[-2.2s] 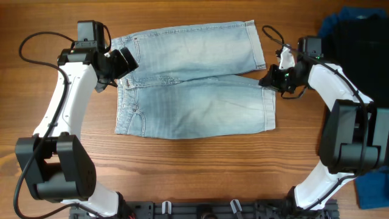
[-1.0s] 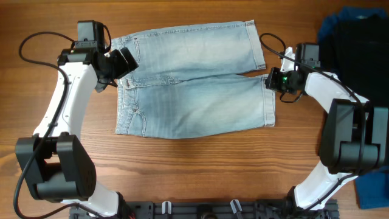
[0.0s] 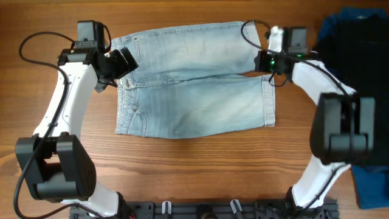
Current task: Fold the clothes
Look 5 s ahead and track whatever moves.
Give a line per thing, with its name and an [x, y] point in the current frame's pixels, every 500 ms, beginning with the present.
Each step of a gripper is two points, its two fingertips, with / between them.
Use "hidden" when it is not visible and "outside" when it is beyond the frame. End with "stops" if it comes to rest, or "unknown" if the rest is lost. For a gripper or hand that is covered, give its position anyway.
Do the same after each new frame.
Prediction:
robot's left gripper: [109, 80]/[134, 65] [109, 80]/[134, 64] [109, 80]/[134, 65] [109, 80]/[134, 65] [109, 80]/[134, 64] [109, 80]/[134, 64] [109, 79]/[134, 63] [117, 102]/[131, 92] [122, 136]/[135, 125] [128, 127]/[129, 127] [127, 131]/[127, 130]
robot's right gripper: [256, 60]/[257, 60] [266, 63]/[273, 64] [281, 116]/[291, 122] [266, 127]/[276, 139] [271, 128]/[275, 134] [271, 131]/[271, 131] [270, 129]/[271, 129] [269, 129]/[269, 129] [268, 129]/[269, 130] [269, 132]/[269, 132] [281, 119]/[281, 120]

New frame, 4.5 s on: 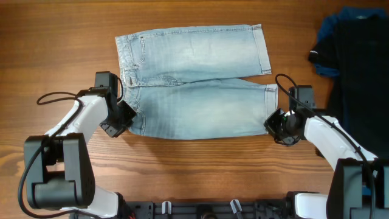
light blue denim shorts: [196, 84] [190, 86] [185, 83] [184, 73] [181, 71] [178, 68] stops
robot's left gripper: [128, 127]/[129, 127] [127, 131]/[127, 130] [124, 128]/[125, 128] [115, 89]/[115, 88] [104, 78]/[104, 77] [105, 69]/[106, 69] [91, 65]/[111, 47] [119, 66]/[119, 66] [130, 58]/[130, 58] [115, 50]/[115, 50] [112, 78]/[125, 68]
robot's right gripper: [269, 132]/[269, 132] [281, 119]/[281, 120] [287, 82]/[288, 83] [277, 57]/[277, 57] [254, 48]/[254, 48] [242, 42]/[242, 42] [227, 24]/[249, 32] [239, 46]/[240, 46] [224, 42]/[224, 42] [231, 49]/[238, 50] [232, 68]/[245, 75]

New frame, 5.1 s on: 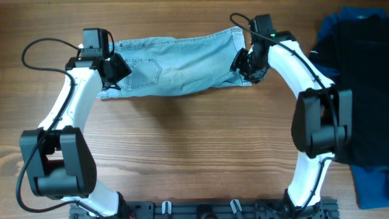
robot's left gripper: [111, 78]/[125, 69] [111, 81]/[125, 71] [111, 81]/[125, 72] [111, 81]/[125, 72] [111, 81]/[125, 72] [111, 82]/[125, 72] [112, 81]/[125, 72] [117, 56]/[117, 56] [126, 58]/[126, 58] [134, 58]/[134, 58] [139, 73]/[139, 73]
robot's right gripper: [232, 70]/[244, 77] [238, 82]/[239, 83] [237, 79]/[240, 81] [229, 69]/[241, 81] [230, 70]/[237, 78] [235, 79]/[235, 79] [242, 86]/[242, 86] [239, 62]/[239, 62] [238, 79]/[238, 79] [240, 22]/[240, 22] [234, 37]/[234, 37]

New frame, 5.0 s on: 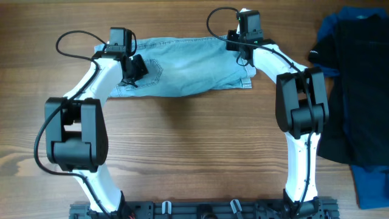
light blue denim shorts: [175, 67] [175, 67] [174, 68] [177, 69] [197, 72] [201, 73] stops
robot's left gripper: [139, 73]/[139, 73] [116, 44]/[116, 44] [111, 48]/[111, 48] [95, 66]/[103, 60] [98, 72]/[107, 65] [118, 89]/[128, 82] [121, 94]/[131, 87] [124, 92]/[128, 89] [109, 88]/[130, 75] [106, 90]/[131, 76] [106, 91]/[131, 76]
robot's right gripper: [234, 37]/[234, 37] [236, 56]/[236, 56] [239, 83]/[239, 83] [239, 67]/[239, 67] [262, 86]/[262, 86] [239, 69]/[239, 69] [210, 102]/[211, 102] [206, 77]/[206, 77] [199, 89]/[199, 89] [209, 96]/[209, 96] [207, 69]/[207, 69]

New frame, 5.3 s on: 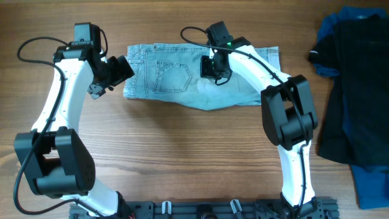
light blue denim shorts: [201, 75] [201, 75] [201, 75] [201, 75] [201, 75] [201, 75] [202, 77] [197, 77] [190, 74] [188, 74] [198, 76]
robot's left gripper: [106, 90]/[131, 75] [107, 90]/[130, 75] [107, 89]/[130, 75] [106, 89]/[131, 74] [106, 89]/[131, 74] [115, 85]/[137, 72] [137, 81]/[141, 79] [132, 77]/[135, 76] [130, 63]/[133, 62] [133, 54]/[136, 53] [161, 56]/[165, 56]
robot's right gripper: [206, 74]/[206, 74] [205, 46]/[205, 47] [248, 48]/[257, 50] [274, 92]/[282, 96] [270, 96]/[282, 102] [268, 96]/[282, 103] [272, 101]/[273, 102] [264, 81]/[286, 90] [221, 68]/[221, 69] [177, 90]/[177, 90] [231, 76]/[234, 77]

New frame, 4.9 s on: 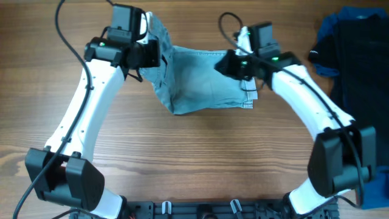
light blue denim shorts: [195, 75] [210, 78] [214, 78] [173, 74] [157, 70] [166, 70] [171, 71] stops
robot's left gripper: [152, 54]/[155, 54] [192, 64]/[193, 64] [185, 65]/[186, 66] [81, 46]/[83, 46] [120, 37]/[124, 40] [173, 57]/[176, 59] [205, 62]/[214, 67] [151, 61]/[153, 60] [157, 89]/[157, 89] [156, 80]/[156, 80] [138, 95]/[138, 95]
robot's right gripper: [218, 69]/[221, 69] [261, 87]/[262, 87] [276, 87]/[277, 87] [274, 86]/[275, 86] [272, 85]/[273, 85] [272, 85]/[273, 85] [257, 76]/[263, 78] [203, 49]/[203, 49] [196, 58]/[196, 58] stops

